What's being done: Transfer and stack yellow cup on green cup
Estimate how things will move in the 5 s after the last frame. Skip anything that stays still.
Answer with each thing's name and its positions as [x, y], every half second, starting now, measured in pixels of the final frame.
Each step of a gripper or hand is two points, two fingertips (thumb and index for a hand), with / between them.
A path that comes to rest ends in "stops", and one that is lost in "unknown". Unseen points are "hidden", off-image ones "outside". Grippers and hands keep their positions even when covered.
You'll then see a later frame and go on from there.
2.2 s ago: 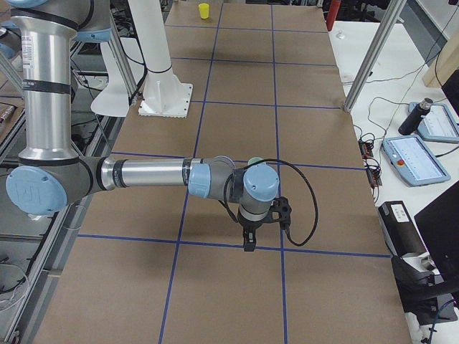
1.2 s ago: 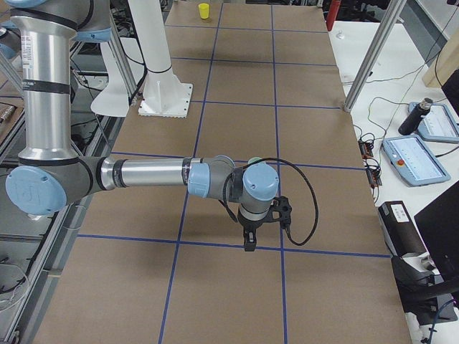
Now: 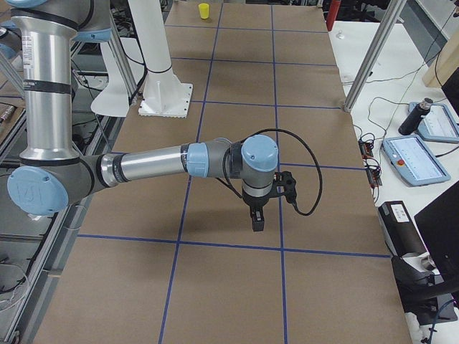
yellow cup: [204, 11] [204, 11] [204, 11] [204, 11] [204, 11] [204, 11] [204, 11] [204, 11] [203, 9] [200, 4] [197, 0]
human hand: outside outside outside [436, 19]/[442, 25] [433, 18]/[437, 25] [429, 17]/[434, 25] [427, 18]/[433, 25] [426, 18]/[433, 25] [428, 17]/[434, 23] [432, 13]/[438, 16] [436, 9]/[442, 11]
robot's left gripper: outside outside outside/[221, 3] [206, 4]/[217, 8] [202, 11]/[214, 13] [200, 11]/[211, 12] [199, 11]/[209, 11] [197, 10]/[208, 10] [196, 10]/[206, 10] [195, 8]/[203, 10] outside
robot's right gripper: [252, 201]/[256, 227] [252, 201]/[256, 227] [253, 196]/[258, 220] [252, 188]/[259, 212] [253, 186]/[259, 209] [252, 183]/[259, 206] [252, 181]/[259, 204] stops

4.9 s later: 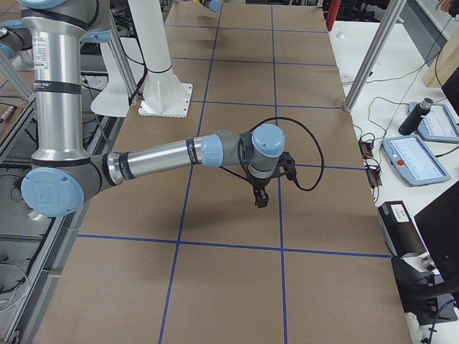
yellow cup: [197, 0] hidden hidden hidden [274, 4] [293, 26] [287, 40] [276, 54] [267, 62] [258, 68] hidden
robot's left gripper: outside outside outside outside outside/[284, 7] [290, 24]/[295, 30] [293, 43]/[292, 49] [284, 53]/[279, 57] [270, 65]/[262, 67] [267, 70]/[258, 73] [258, 77]/[248, 79]
robot's right gripper: [251, 180]/[258, 203] [252, 177]/[258, 200] [255, 174]/[262, 196] [261, 170]/[267, 193] [262, 170]/[267, 193] [259, 172]/[263, 195] [263, 167]/[266, 190] [267, 157]/[271, 179] [277, 122]/[283, 141] [271, 93]/[277, 111] [260, 81]/[263, 98]

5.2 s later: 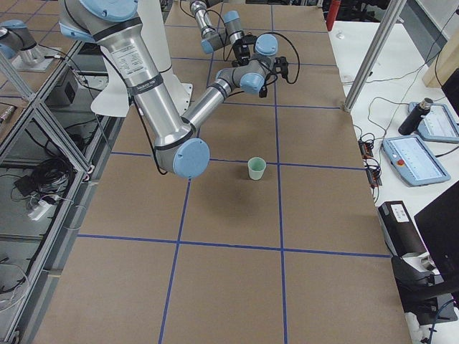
robot's left gripper: [256, 79]/[246, 81] [252, 85]/[241, 87] [247, 88]/[236, 89] stops
robot's right gripper: [258, 79]/[261, 96] [258, 78]/[261, 94] [258, 78]/[261, 94] [254, 79]/[256, 95] [251, 81]/[253, 96] [249, 81]/[251, 96] [249, 83]/[250, 96] [248, 85]/[250, 96] stops

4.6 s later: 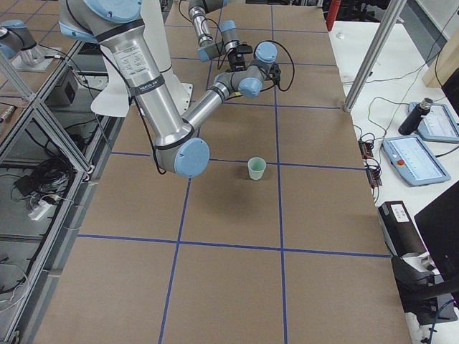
yellow cup: [240, 88] hidden hidden hidden hidden hidden hidden hidden [281, 108] [277, 127] [273, 146]
robot's left gripper: [250, 89]/[239, 90] [250, 89]/[239, 90] [250, 89]/[239, 90] [250, 89]/[239, 90] [251, 87]/[237, 89] [252, 87]/[237, 89] [252, 87]/[238, 88] [254, 85]/[240, 87] [267, 79]/[256, 83] [279, 64]/[271, 71] [280, 52]/[275, 60]
robot's right gripper: [248, 88]/[249, 94] [248, 88]/[248, 93] [247, 90]/[248, 94] [247, 91]/[248, 92] [247, 91]/[247, 92] [249, 91]/[249, 92] [250, 95]/[250, 96] [263, 99]/[263, 100] [285, 110]/[285, 111] [287, 135]/[287, 136] [279, 153]/[279, 154]

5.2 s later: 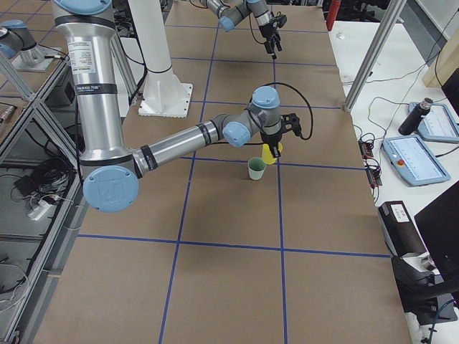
yellow cup: [271, 153] [266, 155] [261, 158] [257, 160] [257, 162] stops
robot's left gripper: [280, 51]/[275, 59] [280, 50]/[276, 58] [281, 49]/[277, 57] [282, 49]/[277, 57] [282, 49]/[277, 57] [282, 49]/[277, 57] [282, 48]/[278, 56] [287, 39]/[282, 47] [294, 17]/[287, 26] outside/[286, 6] outside
robot's right gripper: [275, 155]/[275, 156] [269, 157]/[270, 158] [265, 158]/[265, 158] [263, 161]/[263, 162] [262, 162]/[262, 163] [261, 163]/[262, 164] [261, 159]/[263, 166] [260, 152]/[265, 169] [264, 156]/[269, 174] [267, 173]/[275, 192] [263, 187]/[270, 208]

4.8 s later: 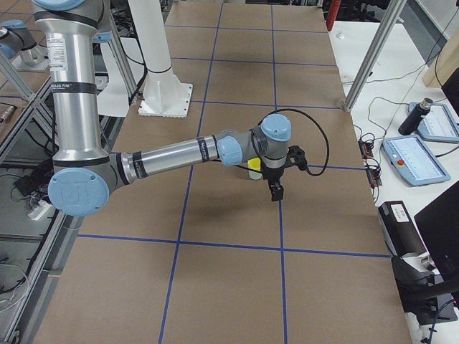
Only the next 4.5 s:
robot's left gripper: outside/[284, 1] outside outside/[266, 1] outside outside outside stops
robot's right gripper: [266, 180]/[274, 200] [263, 193]/[269, 214] [252, 212]/[255, 236] [251, 213]/[252, 238] [250, 212]/[249, 237] stops

